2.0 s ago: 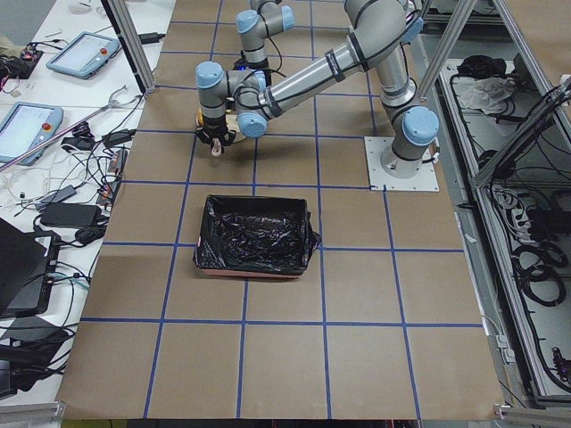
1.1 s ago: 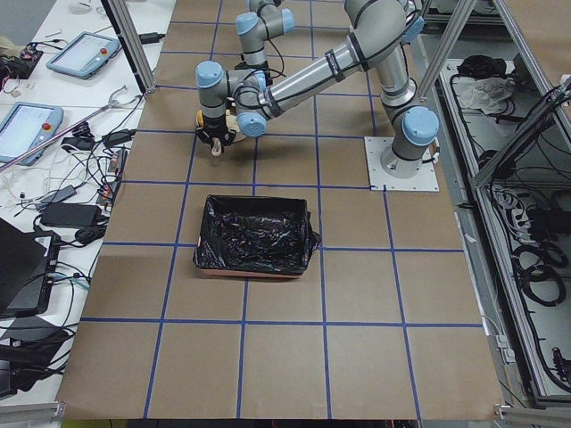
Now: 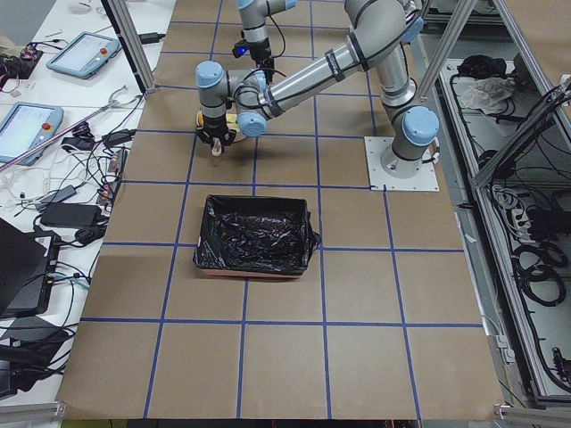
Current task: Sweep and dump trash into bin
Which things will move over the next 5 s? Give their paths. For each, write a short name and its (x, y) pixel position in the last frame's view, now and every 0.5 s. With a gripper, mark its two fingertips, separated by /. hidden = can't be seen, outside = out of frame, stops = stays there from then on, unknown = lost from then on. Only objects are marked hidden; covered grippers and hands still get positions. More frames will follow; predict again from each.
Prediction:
beige dustpan: (221, 128) (222, 128) (222, 127) (222, 126) (228, 122) (234, 119) (250, 148) (261, 188) (266, 226) (262, 237) (259, 240)
hand brush with black bristles: hidden (227, 57) (221, 38) (216, 21) hidden hidden hidden hidden hidden hidden hidden
yellow-orange toy potato: (203, 118) (203, 118) (202, 116) (202, 115) (207, 112) (212, 110) (225, 141) (234, 181) (238, 217) (233, 220) (231, 219)
toy croissant: (226, 119) (227, 118) (225, 117) (223, 117) hidden hidden hidden hidden hidden (252, 231) (253, 229)
yellow and green sponge: hidden hidden hidden hidden hidden (259, 116) (272, 145) (284, 185) (290, 221) (281, 231) (282, 229)
robot's left gripper: (214, 151)/(223, 151) (215, 152)/(224, 153) (216, 155)/(225, 155) (217, 151)/(226, 151) (221, 138)/(231, 137) (231, 148)/(242, 148) (248, 195)/(259, 195) (258, 239)/(271, 239) (260, 266)/(274, 266) (254, 266)/(268, 266) (247, 265)/(263, 265)
robot's right gripper: (271, 101)/(273, 98) (263, 72)/(264, 68) (252, 50)/(254, 47) (247, 23)/(248, 21) (246, 6)/(247, 4) outside outside outside outside outside outside

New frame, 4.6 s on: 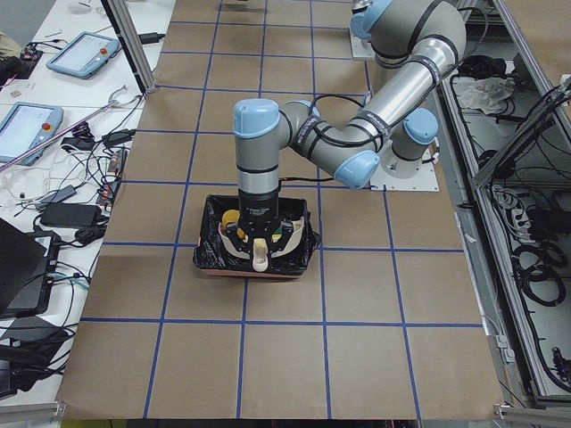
beige dustpan: (261, 239) (259, 240) (256, 242) (252, 227) (246, 194) (237, 167) (228, 141) (224, 130) stops
robot's left gripper: (251, 264)/(266, 263) (248, 266)/(263, 266) (242, 259)/(258, 260) (230, 248)/(244, 250) (223, 219)/(236, 222) (216, 185)/(228, 187) (214, 159)/(224, 159) (208, 156)/(217, 156) stops

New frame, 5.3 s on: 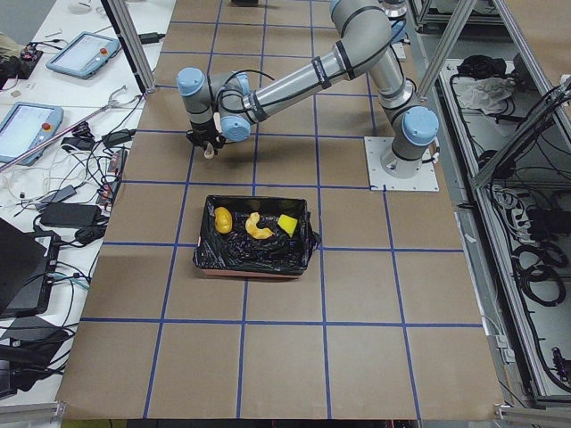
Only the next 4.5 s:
robot's left gripper: (208, 153)/(216, 153) (207, 153)/(218, 153) (203, 151)/(222, 152) (203, 150)/(222, 151) (204, 144)/(224, 145) (220, 125)/(242, 120) (241, 101)/(259, 89) (256, 79)/(264, 63) (265, 72)/(267, 57) (274, 74)/(273, 59)

